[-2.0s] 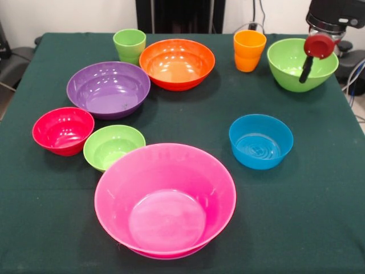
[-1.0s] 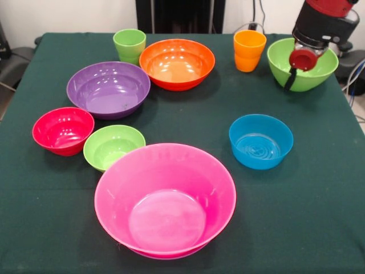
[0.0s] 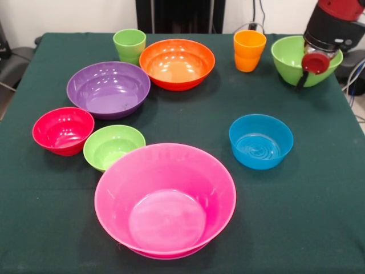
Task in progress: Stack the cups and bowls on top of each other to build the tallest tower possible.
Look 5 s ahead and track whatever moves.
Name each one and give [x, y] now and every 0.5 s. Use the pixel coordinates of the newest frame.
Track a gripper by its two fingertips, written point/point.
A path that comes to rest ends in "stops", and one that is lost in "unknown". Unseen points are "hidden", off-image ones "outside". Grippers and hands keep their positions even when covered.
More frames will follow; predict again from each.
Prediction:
large green bowl: [307, 60] [315, 60] [329, 55] [283, 55] [201, 69] [160, 98] [193, 129] [214, 127] [222, 117] [216, 117] [208, 143]
red and black gripper: [298, 90]/[295, 77] [309, 80]/[308, 76] [321, 69]/[319, 65] [273, 71]/[272, 67] [182, 84]/[182, 79] [138, 117]/[139, 111] [179, 156]/[179, 150] [201, 156]/[201, 150] [209, 146]/[209, 140] [204, 146]/[203, 140] [196, 175]/[196, 168]

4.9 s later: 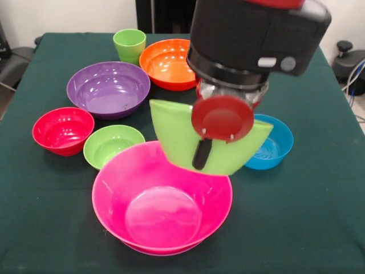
large green bowl: [209, 137] [204, 163] [202, 163] [193, 156] [177, 190] [163, 202] [161, 204] stops
red and black gripper: [197, 168]/[197, 161] [193, 197]/[193, 190] [191, 197]/[191, 190] [179, 191]/[179, 183] [170, 193]/[169, 166] [167, 192]/[166, 156] [163, 191]/[162, 155] [162, 189]/[161, 153] [154, 178]/[153, 144] [118, 149]/[116, 119] [99, 121]/[93, 96]

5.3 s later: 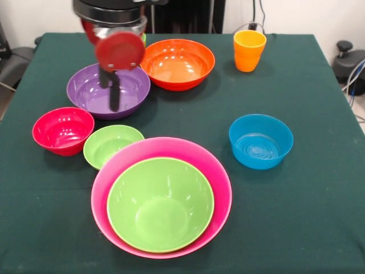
red and black gripper: [114, 110]/[104, 87] [161, 116]/[139, 98] [171, 115]/[148, 98] [150, 109]/[129, 93] [135, 109]/[115, 93] [135, 114]/[115, 98] [141, 118]/[120, 102] [149, 120]/[128, 105] [151, 117]/[131, 101] [144, 110]/[127, 94] [135, 110]/[122, 93]

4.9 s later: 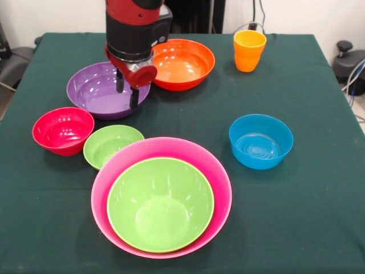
red and black gripper: [133, 108]/[120, 92] [144, 115]/[131, 98] [154, 118]/[141, 102] [153, 119]/[141, 102] [148, 118]/[137, 102] [135, 114]/[131, 107] [133, 115]/[130, 110] [134, 114]/[131, 109] [133, 111]/[130, 107] [131, 111]/[128, 107] [131, 106]/[127, 102]

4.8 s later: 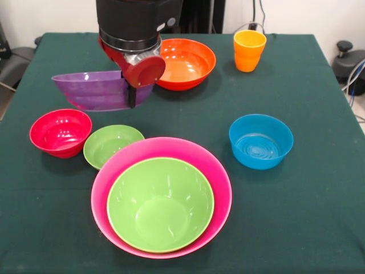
purple bowl: [104, 90] [101, 87] [91, 99] [96, 107] [111, 118] [103, 144] [106, 175] [147, 185] [165, 186] [170, 186] [158, 184]
red and black gripper: [132, 107]/[128, 103] [130, 104]/[126, 101] [122, 116]/[117, 113] [131, 125]/[126, 122] [148, 138]/[143, 135] [145, 167]/[140, 164] [154, 200]/[149, 198] [197, 208]/[191, 207] [218, 208]/[213, 207] [224, 208]/[218, 206] [211, 207]/[205, 206]

